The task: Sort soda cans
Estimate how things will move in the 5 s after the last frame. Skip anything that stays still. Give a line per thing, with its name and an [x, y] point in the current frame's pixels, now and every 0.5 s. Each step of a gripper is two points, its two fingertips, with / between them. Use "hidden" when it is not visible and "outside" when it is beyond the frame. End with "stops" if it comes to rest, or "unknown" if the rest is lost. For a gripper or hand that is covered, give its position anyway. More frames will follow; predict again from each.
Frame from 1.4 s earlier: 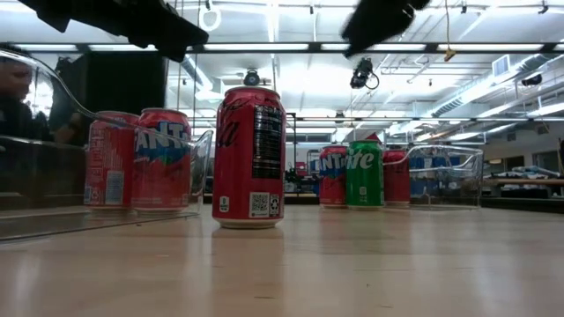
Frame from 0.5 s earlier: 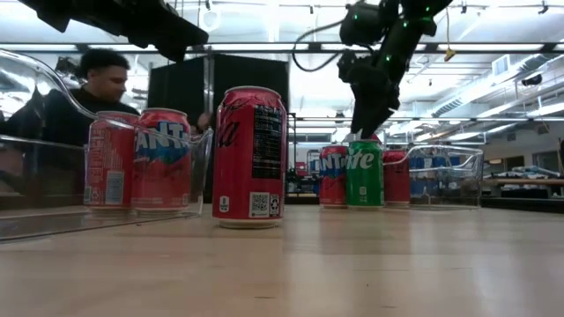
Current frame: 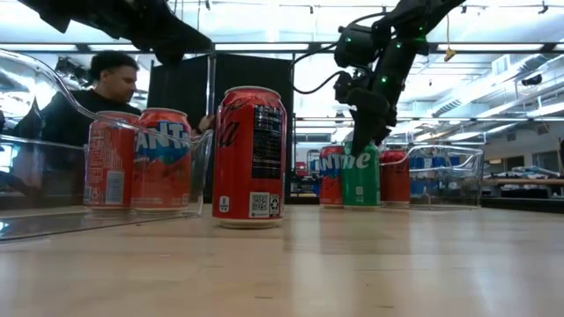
robot's left gripper: [210, 44]/[210, 43] [203, 40]/[203, 39] [198, 36]/[198, 35] [192, 48]/[192, 47] [191, 49]/[191, 49] [191, 49]/[191, 49] [195, 53]/[195, 53] [197, 82]/[196, 81] [225, 105]/[225, 105] [234, 112]/[233, 105] [231, 138]/[232, 131]
robot's right gripper: [353, 158]/[361, 160] [304, 109]/[313, 119] [260, 89]/[271, 98] [232, 129]/[244, 135] [227, 150]/[242, 154] [220, 136]/[236, 142] [241, 94]/[254, 97] [252, 116]/[253, 116] [305, 91]/[305, 91] [320, 90]/[320, 90] [319, 87]/[319, 87]

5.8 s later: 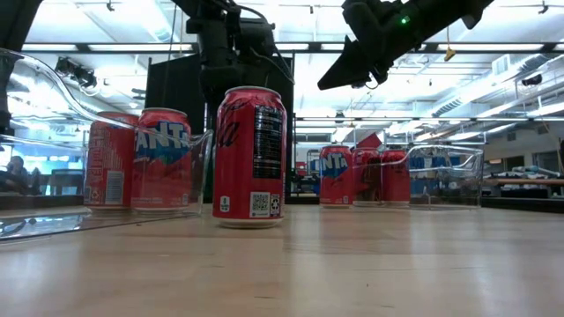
green Sprite can: hidden hidden hidden hidden hidden [225, 173] [224, 163] [221, 138] [207, 113] [160, 130] hidden
robot's left gripper: [228, 144]/[228, 139] [233, 137]/[233, 131] [233, 145]/[235, 139] [237, 150]/[239, 144] [235, 150]/[237, 141] [228, 157]/[229, 147] [228, 140]/[229, 133] [227, 115]/[229, 110] [202, 89]/[207, 84] [155, 101]/[163, 100] [129, 132]/[139, 132]

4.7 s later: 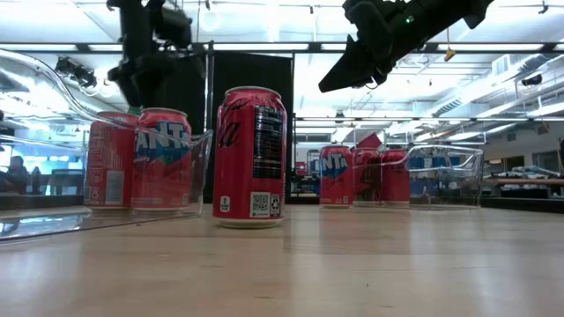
robot's left gripper: [136, 116]/[146, 115] [123, 140]/[134, 141] [125, 149]/[135, 151] [122, 141]/[135, 145] [129, 131]/[140, 135] [183, 97]/[194, 94] [221, 85]/[224, 76] [234, 80]/[233, 69] stops
robot's right gripper: [320, 88]/[321, 89] [320, 89]/[321, 90] [320, 89]/[321, 90] [320, 89]/[321, 89] [318, 86]/[319, 87] [315, 81]/[317, 83] [291, 88]/[297, 96] [297, 97]/[311, 102] [289, 58]/[290, 83] [264, 58]/[268, 88] [224, 88]/[234, 114]

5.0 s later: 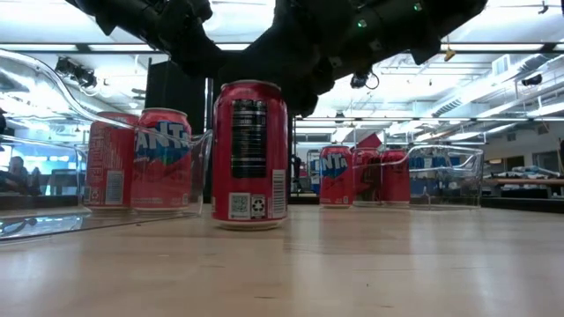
red Coca-Cola Zero can: [249, 155] [243, 156] [246, 156] [248, 157] [255, 152] [289, 130] [323, 108] [360, 100] [405, 147] [424, 169] [427, 172]
robot's right gripper: [224, 88]/[234, 114] [236, 53]/[242, 90] [227, 76]/[236, 107] [231, 53]/[237, 89] [242, 81]/[249, 111] [231, 112]/[240, 135] [243, 98]/[255, 116] [354, 77]/[375, 78] [400, 132]/[424, 132] [408, 153]/[431, 154] [411, 158]/[437, 159]

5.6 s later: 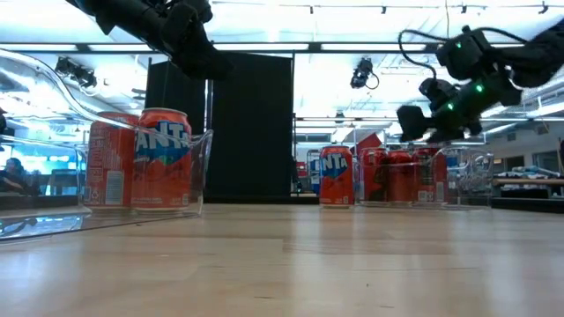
red strawberry Fanta can: [336, 177] [336, 177] [336, 177] [321, 175] [299, 163] [265, 138] [222, 80] [144, 28] [78, 78] [71, 132] [78, 136]
robot's left gripper: [234, 79]/[234, 70] [233, 80]/[234, 71] [233, 80]/[233, 72] [233, 81]/[233, 72] [233, 81]/[233, 72] [233, 80]/[234, 71] [222, 67]/[223, 58] [198, 46]/[203, 39] [185, 34]/[190, 26] [184, 37]/[188, 30] [184, 38]/[188, 30]
robot's right gripper: [399, 140]/[425, 141] [340, 97]/[355, 111] [320, 143]/[341, 143] [308, 156]/[324, 158] [290, 136]/[305, 147] [251, 118]/[269, 131] [203, 32]/[225, 56] outside/[155, 4] [52, 25]/[93, 51] [47, 90]/[87, 104] [45, 82]/[85, 96]

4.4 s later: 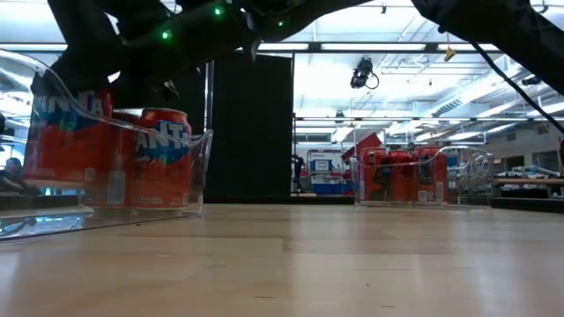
red strawberry Fanta can: [70, 131] [75, 135] [90, 141] [104, 148] [119, 154] [119, 154] [117, 154] [104, 153] [105, 154] [110, 154] [114, 155]
robot's left gripper: [184, 37]/[188, 30] [184, 38]/[188, 30] [183, 40]/[187, 33] [183, 41]/[187, 34] [182, 44]/[186, 37] [181, 45]/[185, 38] [181, 45]/[185, 38] [180, 48]/[184, 41] [179, 50]/[183, 43] [179, 50]/[183, 43] [183, 49]/[180, 36]
robot's right gripper: [44, 86]/[85, 101] [46, 88]/[87, 102] [65, 16]/[79, 43] [89, 97]/[96, 105] [92, 94]/[107, 99] [159, 57]/[159, 64] [139, 128]/[139, 128] [131, 120]/[131, 120] [139, 125]/[139, 125] [150, 131]/[150, 131] [158, 120]/[158, 120]

